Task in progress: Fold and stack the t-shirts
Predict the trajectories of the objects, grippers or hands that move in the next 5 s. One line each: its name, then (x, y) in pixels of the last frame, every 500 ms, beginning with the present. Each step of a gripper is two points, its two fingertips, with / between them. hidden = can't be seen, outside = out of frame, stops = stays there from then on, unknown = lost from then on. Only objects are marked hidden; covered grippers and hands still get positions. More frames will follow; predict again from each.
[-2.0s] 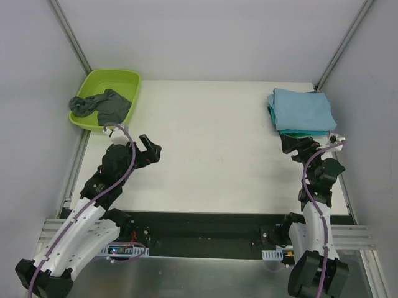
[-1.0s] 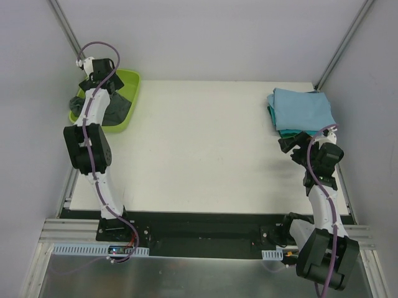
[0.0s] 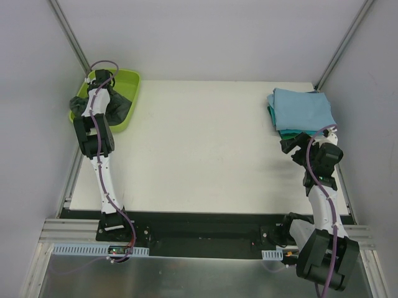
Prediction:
dark grey t-shirt: (104, 106) (105, 106) (108, 84) (177, 102) (194, 158) (194, 159) (194, 158) (194, 157) (192, 153) (186, 146) (176, 151)
robot's left gripper: (110, 112)/(111, 111) (113, 106)/(114, 106) (109, 49)/(109, 49) (151, 33)/(152, 33) (160, 114)/(179, 109) (176, 168)/(196, 171) (184, 205)/(203, 213) (189, 207)/(195, 210) (195, 164)/(195, 164) (129, 137)/(129, 136) (127, 150)/(127, 149)
robot's right gripper: (282, 140)/(296, 150) (283, 140)/(298, 149) (283, 139)/(298, 149) (283, 138)/(298, 147) (275, 141)/(290, 149) (271, 143)/(288, 150) (271, 144)/(288, 151) (271, 145)/(288, 151) (262, 147)/(280, 151) (234, 168)/(254, 166) (222, 177)/(241, 171)

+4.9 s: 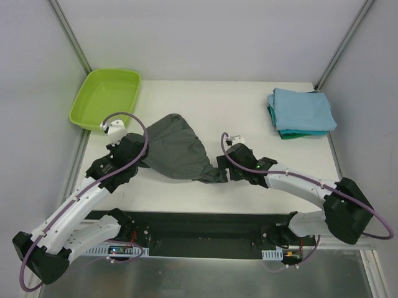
dark grey t-shirt: (176, 151) (176, 151) (176, 151) (177, 145) (177, 133) (197, 123) (205, 102) (205, 95) (205, 119) (205, 142) (205, 147)
robot's left gripper: (127, 149)/(127, 149) (127, 150)/(128, 150) (127, 150)/(127, 150) (116, 127)/(117, 127) (79, 83)/(79, 83) (132, 47)/(133, 47) (134, 22)/(134, 22) (150, 129)/(150, 129) (134, 151)/(155, 148) (147, 149)/(167, 145) (154, 143)/(172, 137)
robot's right gripper: (222, 175)/(241, 171) (223, 188)/(238, 175) (218, 178)/(224, 172) (231, 148)/(231, 148) (278, 102)/(278, 102) (294, 72)/(294, 72) (288, 39)/(288, 39) (254, 146)/(254, 146) (238, 176)/(257, 168) (234, 171)/(253, 169) (235, 159)/(252, 162)

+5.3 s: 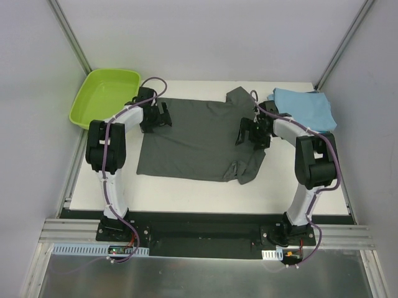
robot's left gripper: (155, 131)/(172, 125) (156, 128)/(175, 124) (156, 155)/(175, 151) (151, 157)/(170, 153) (148, 157)/(167, 152) (144, 157)/(164, 152) (142, 157)/(162, 152) (139, 154)/(159, 148) (137, 185)/(151, 175) (148, 174)/(148, 174) (141, 174)/(141, 174)
robot's right gripper: (237, 144)/(254, 148) (231, 154)/(247, 155) (223, 168)/(239, 164) (225, 205)/(239, 194) (242, 177)/(262, 181) (247, 179)/(256, 183) (262, 176)/(263, 176) (262, 172)/(283, 178) (261, 180)/(280, 189) (253, 186)/(273, 192) (241, 201)/(258, 197)

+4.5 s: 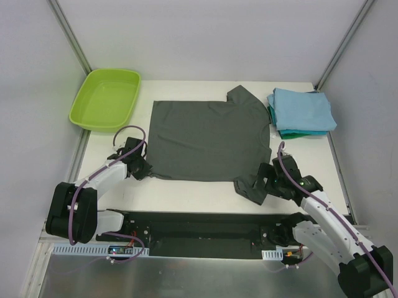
dark grey t-shirt: (212, 142) (211, 143) (209, 143) (207, 147) (206, 148) (207, 142) (206, 140) stops
robot's left gripper: (148, 174)/(148, 174) (141, 174)/(141, 174) (141, 174)/(141, 174) (138, 180)/(139, 180) (138, 181)/(138, 180) (140, 159)/(140, 158) (141, 154)/(141, 154) (138, 154)/(143, 150) (146, 150)/(165, 139) (151, 157)/(169, 148) (141, 161)/(159, 152)
robot's right gripper: (254, 186)/(274, 192) (241, 201)/(258, 197) (241, 202)/(253, 197) (247, 207)/(247, 207) (251, 197)/(251, 197) (254, 163)/(254, 163) (252, 144)/(252, 144) (247, 134)/(251, 128) (248, 129)/(268, 121) (247, 159)/(262, 155) (270, 157)/(287, 156)

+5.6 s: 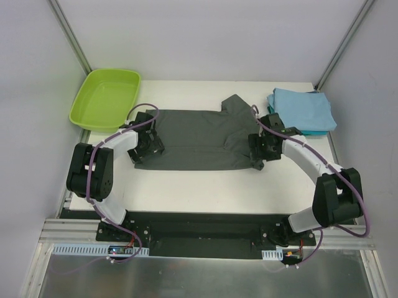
dark grey t-shirt: (205, 138) (205, 138) (204, 140) (203, 142) (204, 143) (206, 148) (208, 160) stops
robot's left gripper: (142, 161)/(160, 152) (141, 161)/(160, 152) (138, 161)/(156, 152) (137, 165)/(156, 155) (141, 156)/(159, 146) (141, 172)/(159, 162) (143, 186)/(160, 174) (144, 163)/(162, 152) (145, 129)/(162, 121) (146, 129)/(157, 125) (146, 130)/(155, 126)
robot's right gripper: (252, 160)/(266, 160) (255, 165)/(262, 166) (273, 166)/(280, 166) (278, 165)/(295, 166) (238, 148)/(255, 151) (241, 166)/(258, 170) (247, 180)/(264, 184) (248, 153)/(266, 155) (246, 111)/(265, 114) (239, 109)/(257, 111) (236, 110)/(253, 111)

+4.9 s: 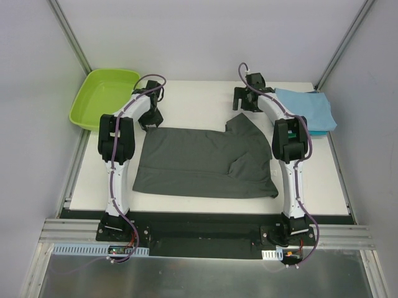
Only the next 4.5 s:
dark grey t-shirt: (207, 162) (207, 162) (207, 162) (207, 163) (206, 166) (205, 170) stops
robot's left gripper: (146, 130)/(155, 126) (148, 129)/(154, 127) (153, 128)/(153, 128) (156, 131)/(156, 131) (153, 137)/(154, 137) (149, 148)/(150, 148) (146, 138)/(147, 137) (145, 147)/(145, 147) (131, 161)/(151, 153) (154, 157)/(173, 150)
robot's right gripper: (236, 110)/(253, 111) (234, 112)/(251, 112) (239, 115)/(240, 115) (243, 118)/(243, 118) (246, 129)/(246, 129) (251, 151)/(251, 151) (254, 151)/(254, 151) (254, 156)/(254, 156) (246, 179)/(262, 180) (231, 159)/(248, 162)

